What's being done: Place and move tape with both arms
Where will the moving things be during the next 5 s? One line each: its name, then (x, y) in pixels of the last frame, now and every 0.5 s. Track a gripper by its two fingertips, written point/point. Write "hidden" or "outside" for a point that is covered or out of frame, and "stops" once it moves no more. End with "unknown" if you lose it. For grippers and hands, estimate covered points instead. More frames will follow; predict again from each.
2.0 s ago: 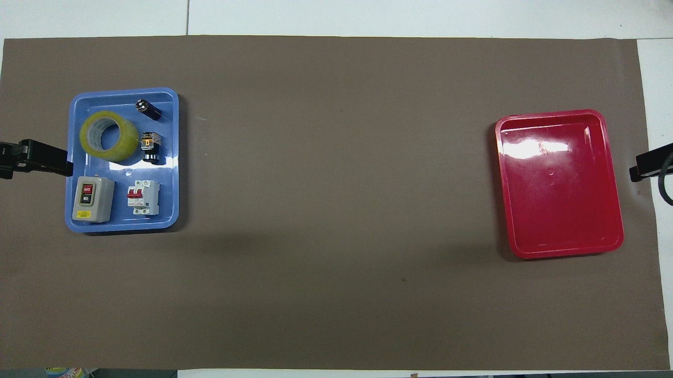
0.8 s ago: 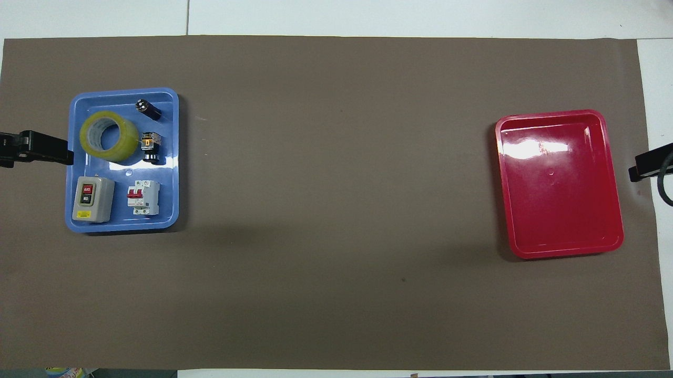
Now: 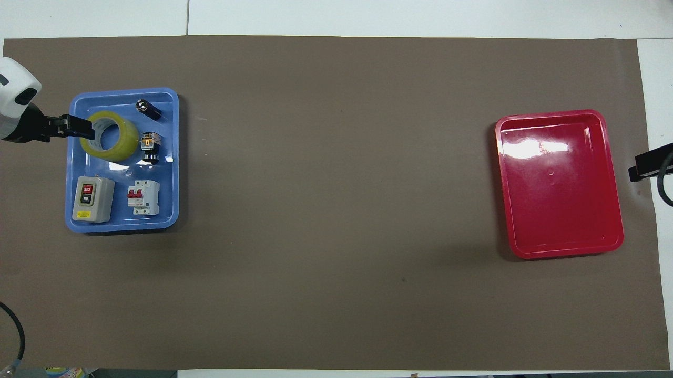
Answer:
yellow tape roll: (109, 136) (109, 136) (109, 136) (109, 136) (109, 142) (95, 141) (203, 149) (293, 174) (342, 185) (357, 189) (359, 190)
robot's left gripper: (88, 133)/(45, 136) (96, 135)/(58, 143) (101, 140)/(68, 152) (109, 146)/(81, 156) (100, 149)/(92, 152) (74, 147)/(65, 150) (185, 153)/(176, 155) (280, 178)/(271, 180) (330, 188)/(322, 190) (342, 190)/(334, 191) (346, 182)/(321, 187)

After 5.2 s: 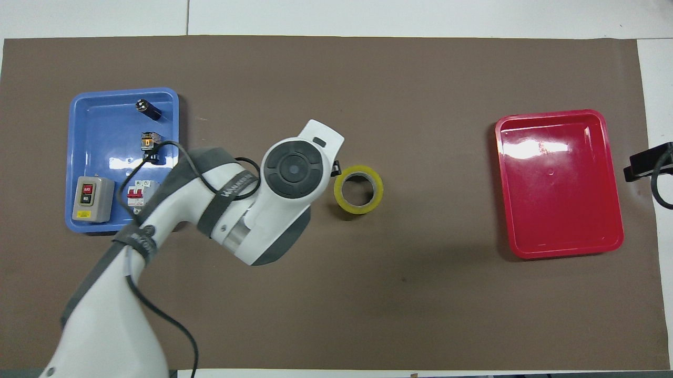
yellow tape roll: (359, 190) (359, 190) (359, 190) (359, 190) (359, 190) (370, 187) (447, 174) (545, 169) (562, 183) (562, 190) (562, 190)
robot's left gripper: (321, 172)/(289, 181) (203, 155)/(157, 165) (98, 156)/(46, 165) (54, 151)/outside (63, 154)/(7, 161) (61, 150)/(4, 157) (70, 146)/(13, 152) stops
robot's right gripper: outside/(635, 176) (581, 148)/(526, 153) (417, 155)/(374, 159) (400, 177)/(362, 181) (400, 189)/(371, 191) (387, 192)/(379, 193) (476, 161)/(466, 162) (594, 163)/(585, 166) (585, 180)/(577, 182) (591, 182)/(577, 185) (644, 150)/(601, 162)

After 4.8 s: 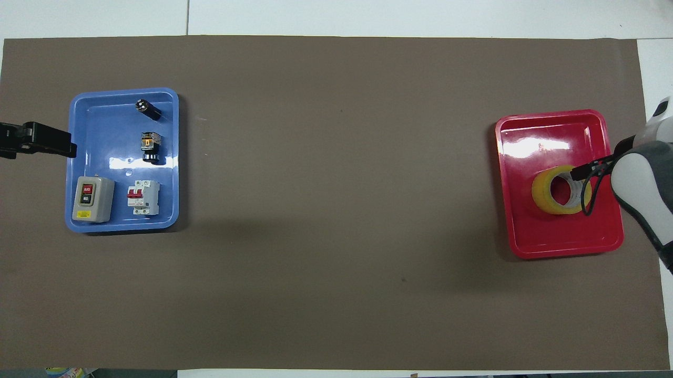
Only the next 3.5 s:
robot's right gripper: (609, 166)/(578, 175) outside/(642, 155) outside/(641, 186) outside/(647, 177) (668, 166)/(607, 175) outside/(638, 174) outside/(633, 174) outside/(632, 174)

